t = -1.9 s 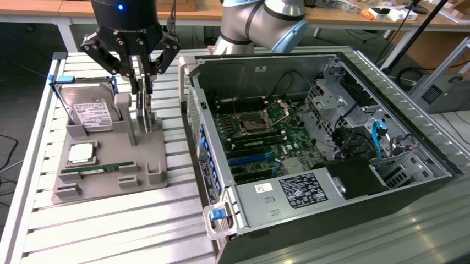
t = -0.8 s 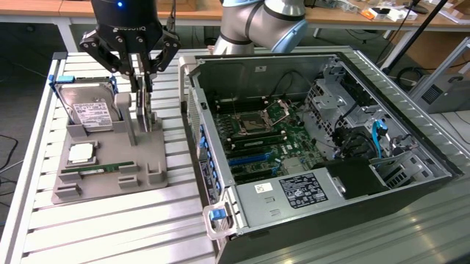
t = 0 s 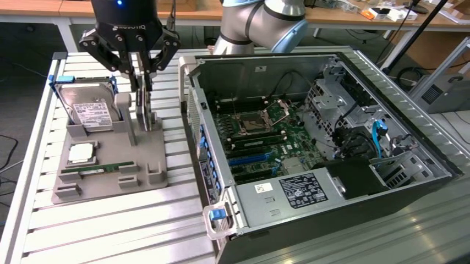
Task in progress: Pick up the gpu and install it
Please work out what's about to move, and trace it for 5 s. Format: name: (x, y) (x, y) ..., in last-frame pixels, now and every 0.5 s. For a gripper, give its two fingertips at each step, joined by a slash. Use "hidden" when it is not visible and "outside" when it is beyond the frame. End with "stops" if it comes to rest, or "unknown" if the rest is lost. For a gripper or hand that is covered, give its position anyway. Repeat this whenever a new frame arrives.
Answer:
graphics card: (142, 97) (142, 96) (142, 95) (142, 94) (142, 94) (142, 93) (141, 92) (141, 91) (141, 90) stops

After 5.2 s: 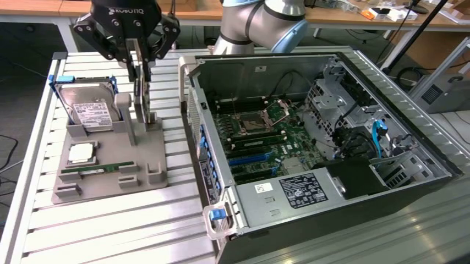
graphics card: (140, 86) (140, 83) (139, 80) (138, 78) (140, 78) (143, 79) (146, 80) (149, 81) (154, 81) (159, 81) (164, 81)
gripper: (146, 77)/(135, 77) (146, 74)/(134, 75) (145, 72)/(134, 72) (145, 69)/(133, 69) (145, 68)/(133, 69) (145, 69)/(134, 70) (150, 71)/(138, 72) (154, 72)/(142, 72) (158, 72)/(147, 72) (164, 72)/(153, 72) (169, 72)/(158, 72)

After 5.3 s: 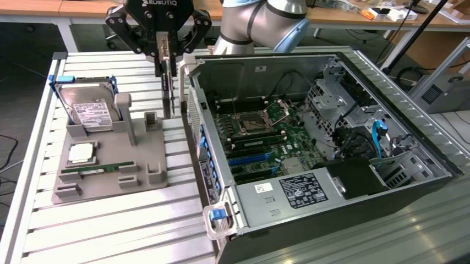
graphics card: (167, 81) (171, 81) (175, 81) (177, 81) (181, 81) (184, 81) (187, 81) (190, 80) (193, 80) (197, 80) (200, 80)
gripper: (171, 72)/(160, 72) (174, 72)/(164, 72) (178, 72)/(167, 72) (181, 72)/(170, 72) (183, 72)/(173, 72) (186, 72)/(176, 72) (189, 72)/(178, 72) (192, 72)/(182, 72) (195, 72)/(185, 72) (198, 72)/(188, 72) (204, 71)/(193, 71)

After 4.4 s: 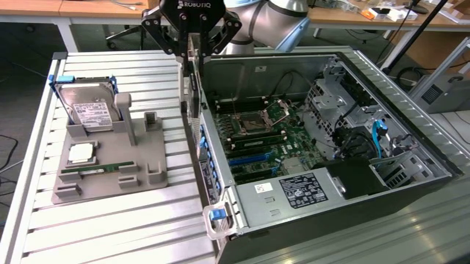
graphics card: (196, 80) (200, 80) (203, 80) (207, 80) (211, 80) (214, 79) (217, 79) (220, 79) (223, 79) (225, 79) (227, 79)
gripper: (198, 72)/(187, 72) (203, 71)/(193, 72) (206, 71)/(196, 71) (209, 71)/(198, 71) (212, 71)/(201, 71) (215, 71)/(205, 71) (218, 70)/(208, 71) (220, 70)/(210, 71) (224, 70)/(214, 70) (226, 70)/(216, 70) (229, 70)/(219, 70)

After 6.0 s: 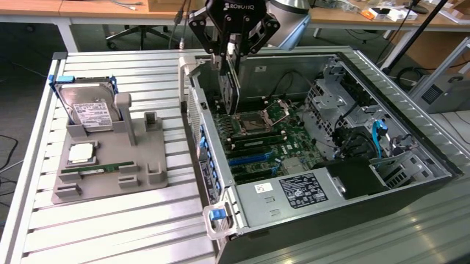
graphics card: (231, 78) (233, 78) (236, 78) (243, 78) (251, 78) (261, 78) (271, 78) (281, 78) (285, 78) (288, 78) (290, 78)
gripper: (233, 70)/(223, 70) (235, 70)/(225, 70) (237, 70)/(228, 70) (241, 69)/(232, 70) (251, 69)/(241, 69) (270, 68)/(261, 68) (284, 68)/(275, 68) (286, 68)/(278, 68) (289, 68)/(281, 68) (292, 68)/(284, 69) (295, 68)/(286, 69)

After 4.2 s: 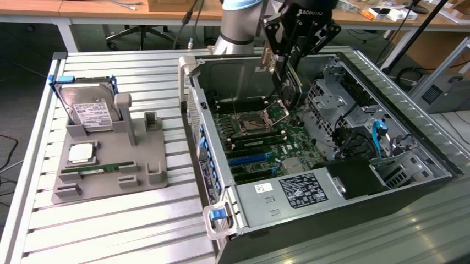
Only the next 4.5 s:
graphics card: (286, 78) (289, 78) (291, 78) (291, 78) (290, 80) (289, 81) (288, 85) (288, 87) (287, 90) (287, 92)
gripper: (290, 68)/(282, 69) (293, 68)/(285, 69) (295, 68)/(287, 69) (295, 68)/(287, 69) (295, 68)/(287, 69) (294, 70)/(286, 71) (293, 74)/(285, 75) (293, 77)/(284, 77) (292, 80)/(284, 80) (291, 82)/(283, 82)

